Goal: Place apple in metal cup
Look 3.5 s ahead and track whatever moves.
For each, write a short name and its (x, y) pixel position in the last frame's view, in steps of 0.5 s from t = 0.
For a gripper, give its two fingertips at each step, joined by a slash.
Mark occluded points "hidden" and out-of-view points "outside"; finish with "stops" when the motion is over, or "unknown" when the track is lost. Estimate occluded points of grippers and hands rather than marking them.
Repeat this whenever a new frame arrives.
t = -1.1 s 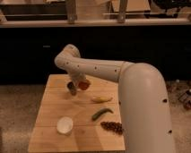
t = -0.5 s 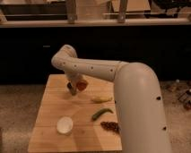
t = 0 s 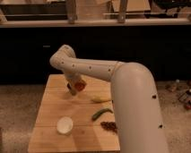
red apple: (79, 86) (78, 87) (77, 85) (75, 82) (74, 82) (73, 81) stops
robot's right gripper: (80, 86)/(78, 87) (78, 87)/(77, 88) (78, 85)/(76, 86) (76, 83)/(74, 83) (74, 82)/(72, 82) (75, 81)/(70, 83) (79, 79)/(64, 83) (80, 78)/(62, 83)

